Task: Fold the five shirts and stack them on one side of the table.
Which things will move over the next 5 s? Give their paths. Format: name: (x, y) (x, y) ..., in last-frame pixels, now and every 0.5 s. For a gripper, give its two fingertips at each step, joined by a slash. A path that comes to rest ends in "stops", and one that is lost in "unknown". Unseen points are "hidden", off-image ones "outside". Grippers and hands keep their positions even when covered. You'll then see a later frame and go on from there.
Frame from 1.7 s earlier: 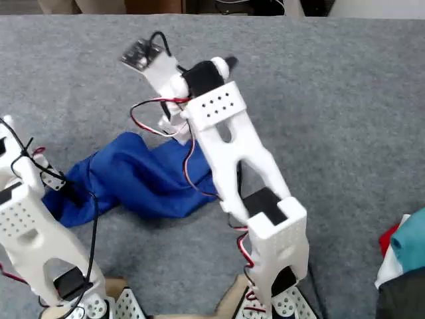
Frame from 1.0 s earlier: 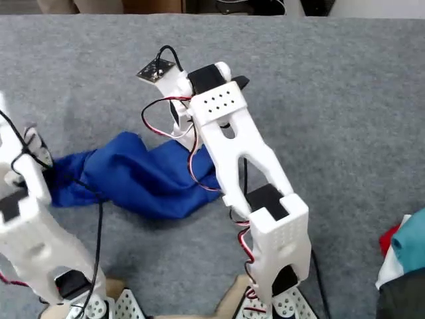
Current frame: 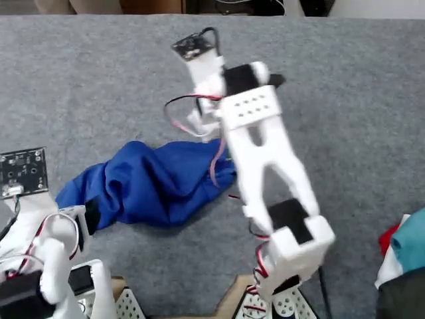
blue shirt: (150, 185) (150, 185) (152, 180) (169, 170) (202, 165) (213, 163) (217, 162) (219, 161) (219, 161) (227, 153) (248, 138)
left gripper: (98, 198)/(56, 203) (75, 186)/(25, 201) (58, 178)/(4, 201) (51, 171)/(0, 197) (45, 154)/(0, 184) (54, 155)/(13, 182) (67, 161)/(29, 183) (71, 169)/(35, 189) (69, 177)/(33, 198) (68, 181)/(32, 202) (68, 181)/(32, 202)
right gripper: (212, 136)/(284, 78) (191, 155)/(231, 127) (186, 141)/(203, 133) (223, 85)/(251, 79) (286, 40)/(354, 31) (246, 68)/(308, 56) (180, 114)/(223, 99) (155, 137)/(183, 124) (157, 145)/(172, 138) (193, 118)/(203, 115) (272, 76)/(283, 76)

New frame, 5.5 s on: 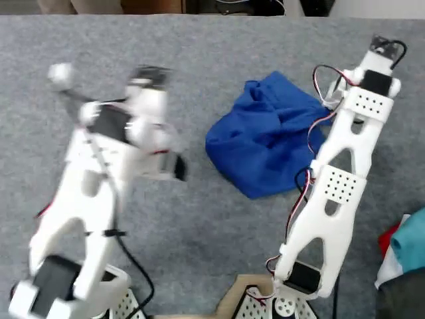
blue shirt: (272, 134) (289, 131) (285, 128) (272, 120) (242, 106) (199, 109) (197, 112) stops
left gripper: (185, 178)/(129, 169) (278, 178)/(239, 156) (261, 161)/(242, 150) (226, 132)/(218, 128) (178, 92)/(167, 90) (121, 96)/(110, 97) (135, 112)/(96, 117) (136, 125)/(96, 130) (146, 125)/(106, 130) (146, 125)/(106, 130) (168, 138)/(130, 137)
right gripper: (335, 110)/(345, 113) (351, 112)/(360, 116) (351, 112)/(361, 116) (350, 112)/(359, 116) (337, 110)/(348, 114) (337, 110)/(362, 116) (307, 101)/(338, 105) (262, 86)/(296, 86) (280, 90)/(309, 90) (279, 93)/(302, 94) (280, 91)/(299, 92)

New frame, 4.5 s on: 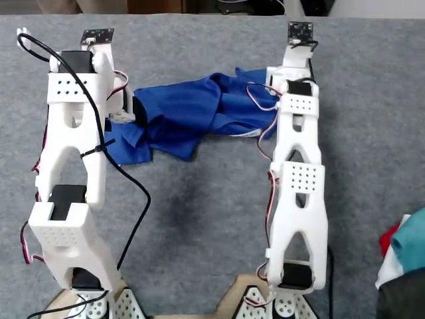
blue shirt: (195, 114) (195, 114) (195, 114) (195, 114) (195, 114) (195, 110) (200, 93) (194, 85) (179, 86) (143, 146) (116, 156)
left gripper: (146, 125)/(106, 130) (168, 138)/(130, 137) (190, 151)/(155, 144) (205, 160)/(175, 150) (193, 155)/(179, 150) (184, 130)/(176, 127) (168, 86)/(159, 84) (119, 58)/(106, 57) (52, 45)/(33, 44) (0, 174)/(0, 183) (0, 93)/(0, 100)
right gripper: (279, 93)/(302, 94) (280, 91)/(299, 92) (281, 88)/(295, 89) (282, 86)/(292, 87) (282, 86)/(292, 87) (282, 82)/(293, 82) (287, 47)/(298, 48) (298, 17)/(310, 17) (312, 0)/(325, 0) (329, 7)/(342, 5) (315, 70)/(327, 72)

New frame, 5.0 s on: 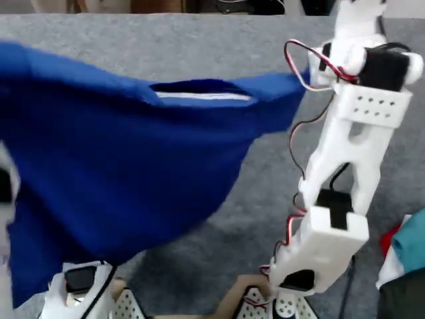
blue shirt: (116, 156) (144, 125) (130, 122) (104, 141) (106, 153) (97, 146) (165, 131) (213, 124) (216, 132) (220, 140) (223, 147)
left gripper: (0, 93)/(0, 100) (33, 22)/(20, 22) (32, 17)/(15, 13) outside (10, 156)/(0, 156) outside (142, 160)/(122, 150) (246, 188)/(233, 177) (223, 161)/(199, 159) (199, 135)/(164, 141) (182, 113)/(139, 125)
right gripper: (315, 70)/(327, 72) (314, 96)/(325, 98) (279, 34)/(290, 35) (225, 0)/(237, 0) (159, 0)/(171, 0) (126, 0)/(139, 0) (194, 0)/(206, 0) (220, 4)/(232, 4) (258, 23)/(269, 23) (295, 41)/(306, 43) (332, 62)/(342, 64)

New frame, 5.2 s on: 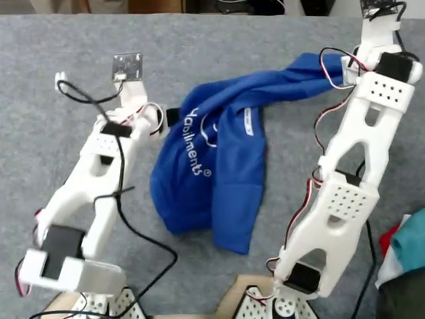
blue shirt: (224, 148) (224, 148) (223, 148) (223, 148) (220, 148) (219, 149) (218, 149) (218, 149) (210, 144) (192, 127) (181, 127)
left gripper: (185, 110)/(146, 123) (182, 118)/(156, 123) (168, 107)/(151, 109) (146, 85)/(130, 93) (170, 114)/(147, 119) (177, 126)/(158, 129) (174, 126)/(164, 128) (174, 126)/(164, 128) (163, 92)/(153, 93) (133, 72)/(122, 70) (96, 108)/(83, 105)
right gripper: (347, 72)/(357, 74) (344, 74)/(354, 77) (345, 73)/(355, 76) (339, 68)/(349, 70) (314, 64)/(324, 66) (300, 64)/(310, 65) (294, 65)/(303, 66) (295, 64)/(305, 64) (275, 56)/(285, 56) (276, 34)/(287, 31) (300, 12)/(313, 9)

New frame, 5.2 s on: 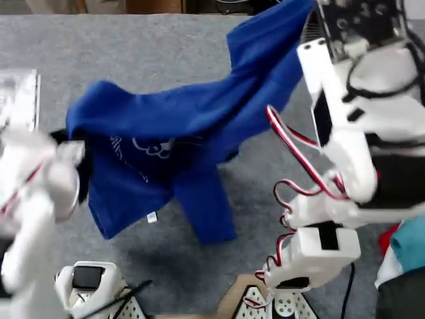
blue shirt: (179, 133) (199, 144) (208, 145) (189, 145) (198, 161) (191, 163) stops
left gripper: (83, 133)/(68, 130) (52, 170)/(36, 167) (63, 150)/(48, 146) (101, 134)/(87, 131) (131, 159)/(116, 159) (131, 133)/(90, 143) (139, 143)/(100, 150) (146, 156)/(108, 161) (143, 161)/(108, 165) (137, 164)/(106, 168) (134, 166)/(105, 169)
right gripper: (311, 7)/(324, 3) (388, 3)/(403, 2) (362, 2)/(377, 1) (288, 24)/(300, 20) (266, 70)/(276, 66) (264, 74)/(274, 71) stops

